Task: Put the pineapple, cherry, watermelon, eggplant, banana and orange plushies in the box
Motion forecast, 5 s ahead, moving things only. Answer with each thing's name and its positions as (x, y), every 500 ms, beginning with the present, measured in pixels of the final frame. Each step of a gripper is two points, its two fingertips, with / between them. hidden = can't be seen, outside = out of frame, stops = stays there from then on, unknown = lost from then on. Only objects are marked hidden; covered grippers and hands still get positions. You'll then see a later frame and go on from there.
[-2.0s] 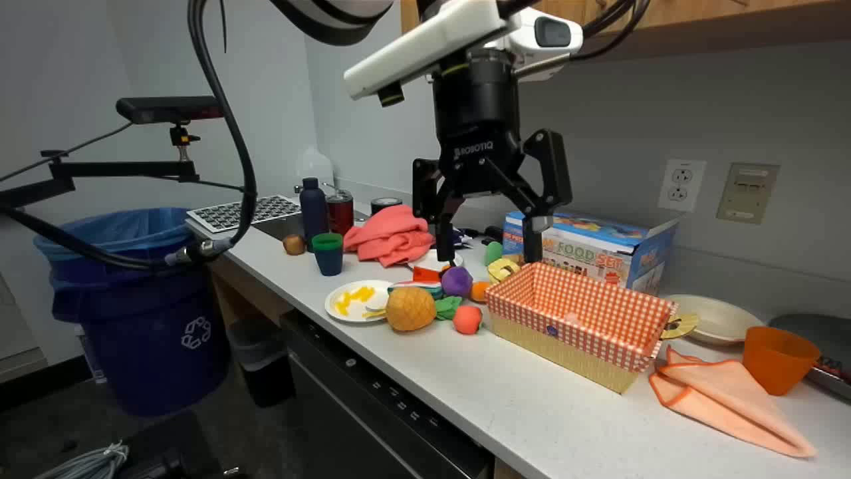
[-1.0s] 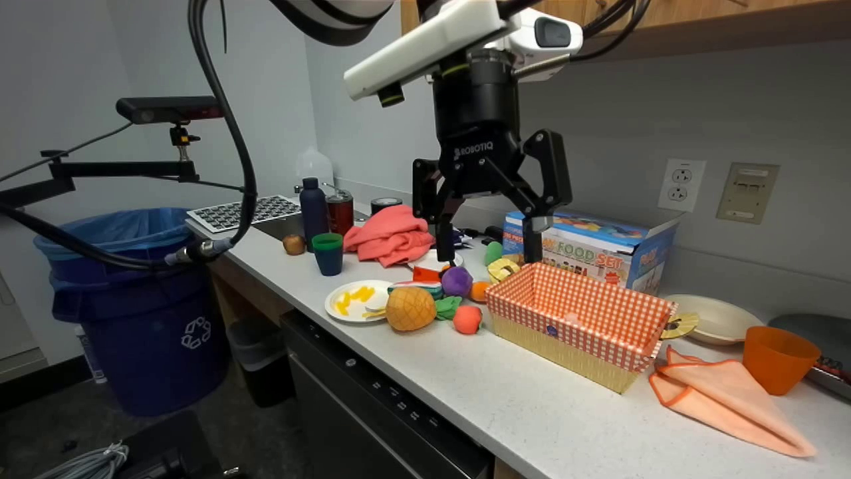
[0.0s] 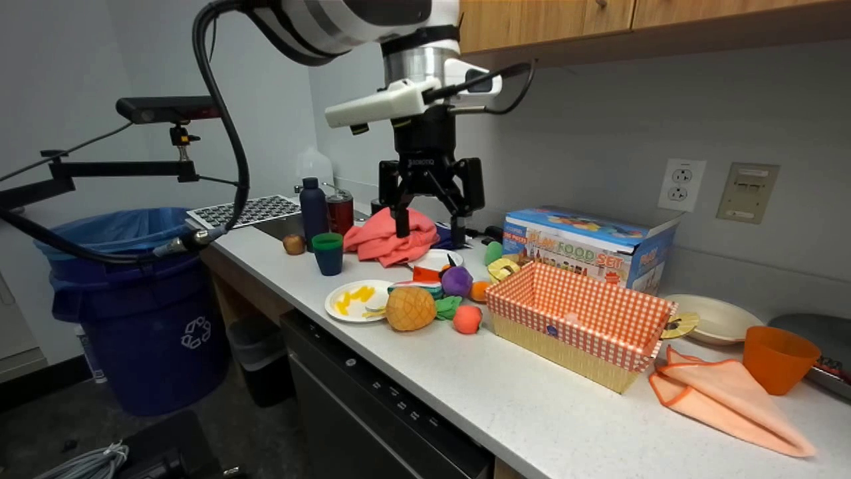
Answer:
pineapple plushie: (419, 309) (419, 309) (419, 309) (419, 310) (419, 310) (422, 300) (441, 265) (470, 248) (500, 252) (526, 264) (547, 286)
gripper: (458, 245)/(407, 238) (437, 256)/(400, 244) (432, 285)/(400, 268) (424, 302)/(396, 284) (426, 315)/(404, 298) (423, 308)/(416, 302) (432, 260)/(426, 257) (486, 245)/(480, 243) (510, 249)/(505, 246) (521, 267)/(516, 263) (559, 268)/(541, 257)

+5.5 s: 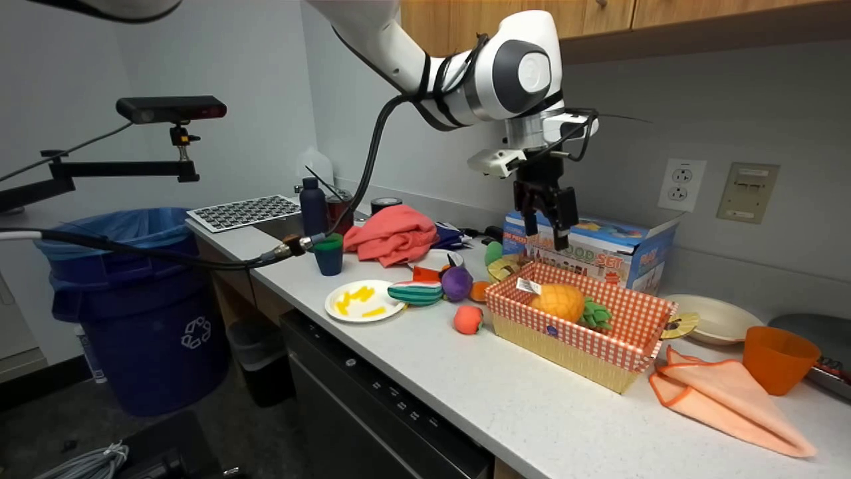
red cherry plushie: (467, 319) (467, 319) (467, 319) (467, 319) (467, 319) (466, 319) (466, 319) (468, 312) (482, 276) (500, 247) (524, 261)
gripper: (562, 249)/(535, 236) (528, 239)/(500, 228) (479, 254)/(452, 242) (480, 255)/(453, 243) (470, 286)/(444, 272) (469, 314)/(444, 297) (479, 330)/(457, 312) (473, 323)/(465, 317) (472, 279)/(467, 277) (509, 250)/(504, 248) (531, 263)/(527, 260)

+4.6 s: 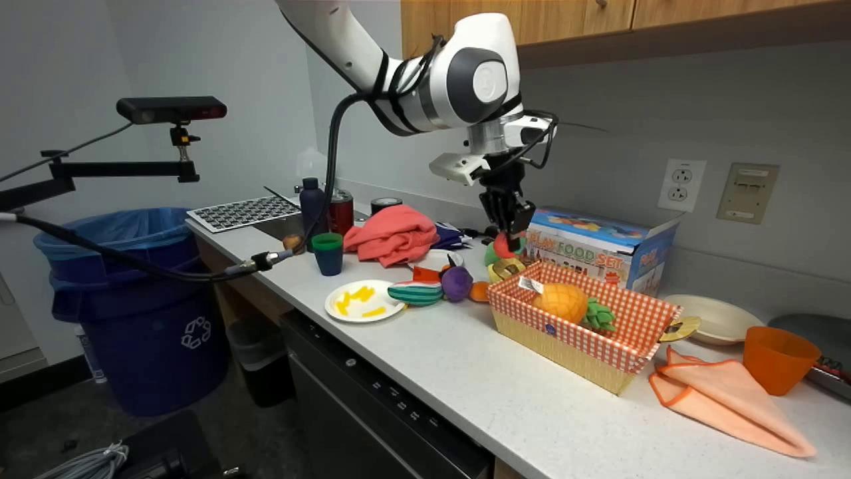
red cherry plushie: (507, 246) (527, 264) (530, 270) (529, 295) stops
watermelon slice plushie: (415, 294) (415, 294) (415, 294) (415, 294) (415, 294) (415, 294) (415, 294) (415, 294) (416, 294) (423, 290) (446, 263)
gripper: (515, 250)/(510, 247) (535, 267)/(530, 264) (543, 270)/(531, 261) (534, 230)/(511, 217) (480, 254)/(456, 239) (435, 298)/(407, 281) (423, 289)/(393, 273) (435, 294)/(408, 275) (439, 302)/(421, 287) (435, 293)/(431, 289) (452, 262)/(450, 260)

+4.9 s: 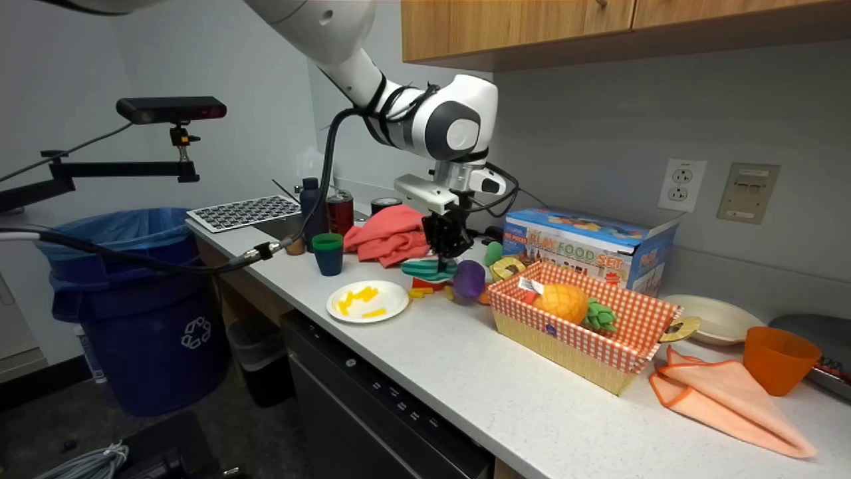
watermelon slice plushie: (429, 270) (491, 245) (513, 258) (532, 273) (544, 285) stops
purple eggplant plushie: (468, 281) (426, 301) (425, 302) (427, 302) (428, 302) (428, 302) (428, 302) (428, 301) (430, 298) (437, 293) (471, 256)
gripper: (441, 272)/(438, 270) (503, 246)/(500, 244) (555, 261)/(552, 259) (563, 279)/(548, 270) (544, 247)/(520, 234) (468, 255)/(443, 240) (451, 289)/(424, 272) (439, 300)/(411, 284) (440, 306)/(417, 292) (439, 298)/(429, 292) (464, 262)/(456, 258)

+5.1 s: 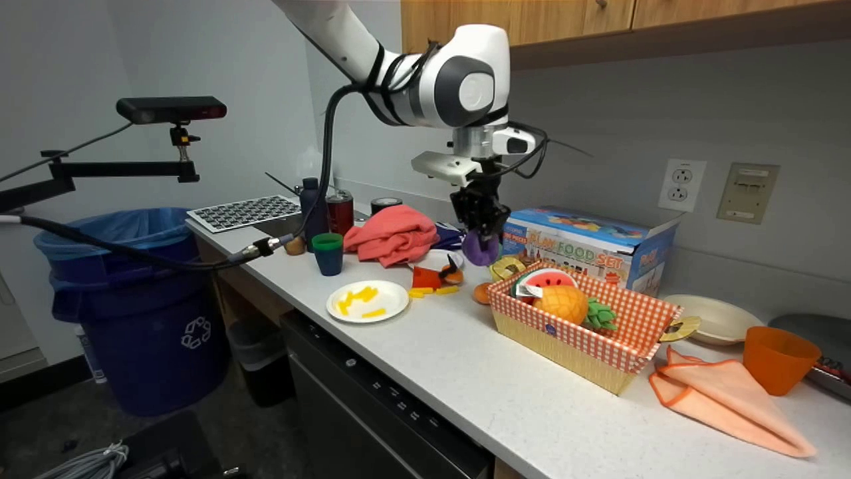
purple eggplant plushie: (480, 246) (540, 254) (566, 269) (597, 285) (602, 334) (614, 342) stops
gripper: (482, 252)/(474, 248) (542, 257)/(535, 251) (575, 280)/(556, 263) (571, 255)/(545, 233) (513, 241)/(487, 226) (495, 245)/(464, 236) (499, 248)/(464, 242) (505, 246)/(468, 244) (503, 242)/(467, 247) (510, 247)/(474, 253) (520, 268)/(484, 271)

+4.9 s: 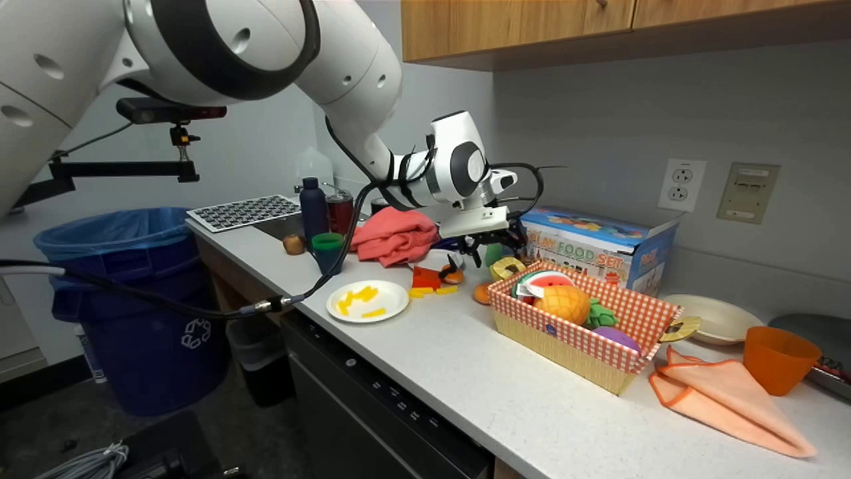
pineapple plushie: (573, 309) (573, 309) (573, 309) (573, 309) (573, 309) (573, 309) (598, 322) (608, 327) stops
watermelon slice plushie: (545, 287) (545, 287) (545, 287) (545, 287) (545, 287) (545, 287) (564, 302) (571, 309) stops
purple eggplant plushie: (614, 342) (614, 342) (614, 342) (614, 342) (614, 342) (614, 342) (634, 354) (643, 359) stops
yellow banana plushie: (504, 271) (504, 271) (501, 273) (503, 272) (503, 249) (528, 250) (566, 272) (579, 277) (575, 274) stops
red checkered box: (584, 325) (584, 325) (584, 325) (584, 325) (584, 325) (584, 325) (598, 334) (604, 339) stops
peach cloth: (723, 400) (723, 400) (723, 400) (723, 400) (723, 400) (723, 400) (736, 405) (743, 408) stops
gripper: (518, 261)/(481, 266) (524, 278)/(487, 281) (512, 285)/(485, 285) (501, 280)/(493, 280) (505, 246)/(500, 247) (527, 244)/(522, 244) (571, 270)/(566, 270) (591, 274)/(566, 273) (587, 242)/(545, 244) (509, 230)/(473, 229) (480, 245)/(445, 239)

